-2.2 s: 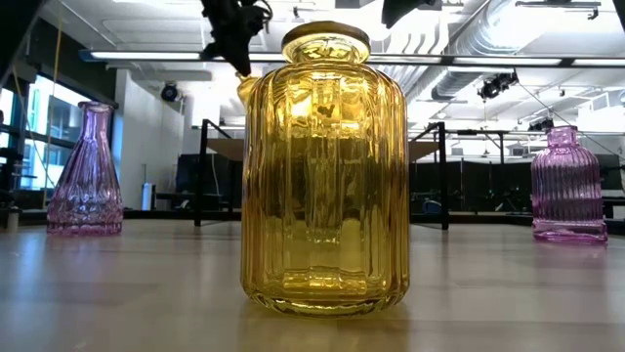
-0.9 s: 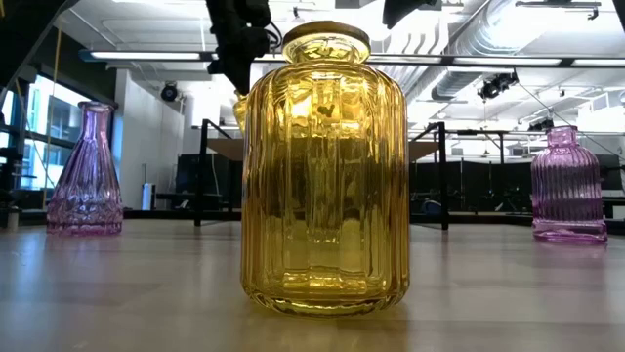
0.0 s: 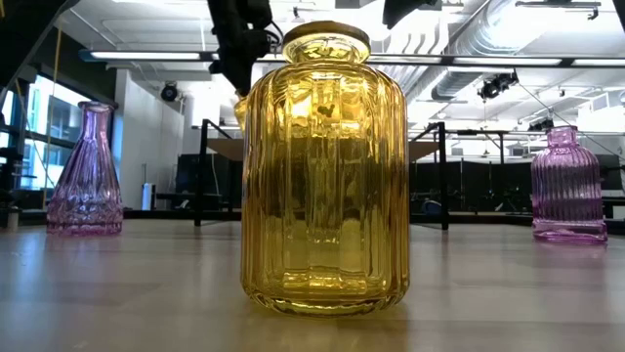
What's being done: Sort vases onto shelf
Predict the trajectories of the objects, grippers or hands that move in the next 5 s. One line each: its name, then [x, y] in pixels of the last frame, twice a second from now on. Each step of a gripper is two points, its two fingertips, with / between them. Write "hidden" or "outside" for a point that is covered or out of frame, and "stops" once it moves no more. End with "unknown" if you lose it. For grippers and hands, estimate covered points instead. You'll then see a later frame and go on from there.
robot's left gripper: [247, 95]/[250, 93] [254, 93]/[256, 91] [257, 92]/[260, 91] [261, 85]/[264, 84] [251, 64]/[253, 62] [249, 39]/[252, 36] [214, 37]/[216, 33] [201, 43]/[204, 39] [206, 41]/[208, 37] stops
robot's right gripper: [383, 27]/[387, 30] [383, 27]/[387, 30] [383, 27]/[387, 30] [385, 27]/[389, 31] [390, 30]/[395, 33] [383, 14]/[387, 21] [451, 40]/[457, 46] [530, 70]/[539, 74] [548, 93]/[557, 97] [553, 124]/[562, 127] [563, 141]/[572, 143]

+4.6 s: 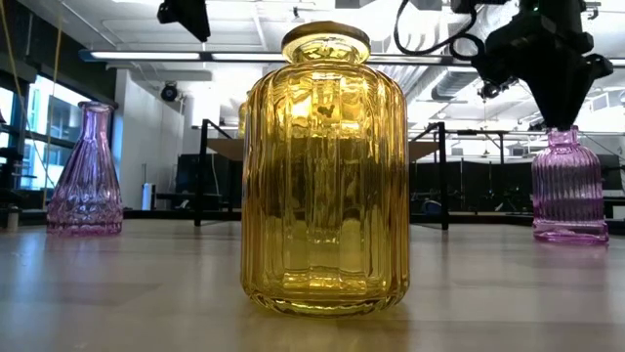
pink ribbed cylindrical vase: [568, 186] [579, 186] [579, 186] [509, 133] [439, 80] [396, 73] [370, 96] [359, 108] [358, 112] stops
robot's right gripper: [554, 128]/[563, 130] [566, 142]/[571, 143] [563, 137]/[564, 137] [504, 73]/[504, 73] [447, 28]/[448, 28] [388, 38]/[388, 38] [372, 72]/[372, 72] [370, 79]/[370, 79] [368, 86]/[368, 86] stops

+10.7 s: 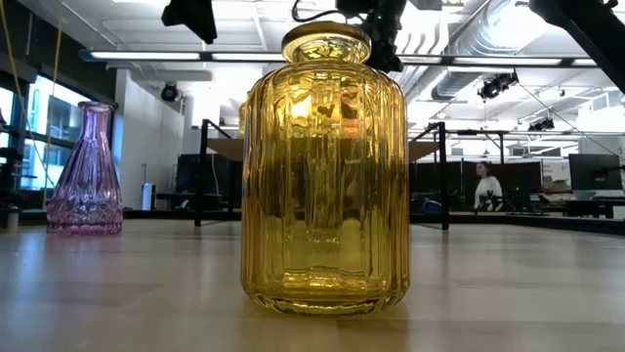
robot's left gripper: [213, 43]/[215, 39] [213, 43]/[215, 39] [213, 43]/[215, 39] [213, 43]/[215, 39] [214, 43]/[216, 39] [257, 36]/[259, 30] [279, 35]/[277, 27] [315, 74]/[313, 67] [326, 107]/[325, 100] [325, 111]/[326, 105] [316, 108]/[317, 103]
robot's right gripper: [364, 94]/[366, 96] [367, 97]/[369, 98] [368, 99]/[370, 99] [361, 97]/[363, 98] [369, 97]/[371, 98] [377, 62]/[379, 64] [381, 31]/[384, 33] [395, 7]/[398, 10] outside/[404, 1] stops

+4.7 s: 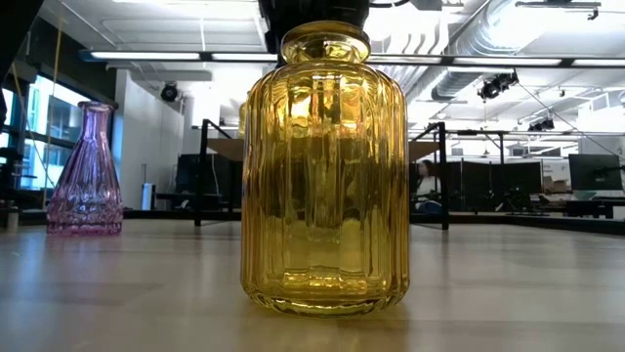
slender glass vase: [324, 184] [324, 184] [324, 184] [324, 184] [324, 181] [323, 152] [319, 107] [315, 78] [309, 90] [306, 103] [306, 111]
robot's left gripper: [322, 112]/[323, 106] [312, 109]/[313, 105] [304, 123]/[305, 119] [309, 130]/[310, 128] [302, 122]/[303, 122] [301, 96]/[301, 96] [302, 50]/[302, 50] [302, 32]/[302, 32] [293, 56]/[293, 56] [293, 64]/[293, 64] [295, 77]/[295, 77]
robot's right gripper: outside outside outside outside outside outside outside outside outside [401, 15]/[404, 16] [401, 23]/[404, 25]

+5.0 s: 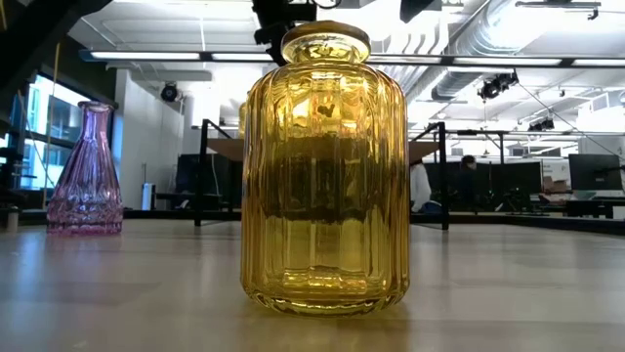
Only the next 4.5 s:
robot's left gripper: [295, 77]/[295, 77] [296, 77]/[296, 77] [295, 83]/[295, 83] [293, 89]/[293, 89] [297, 87]/[296, 87] [297, 87]/[297, 87] [301, 85]/[301, 85] [297, 77]/[297, 78] [265, 42]/[265, 41] [240, 39]/[239, 38]
robot's right gripper: [401, 23]/[404, 25] [401, 23]/[404, 25] [401, 23]/[404, 25] [401, 23]/[404, 25] [401, 23]/[404, 24] [402, 23]/[404, 24] [401, 23]/[404, 24] [402, 23]/[405, 25] [401, 13]/[404, 16] [410, 7]/[412, 10]

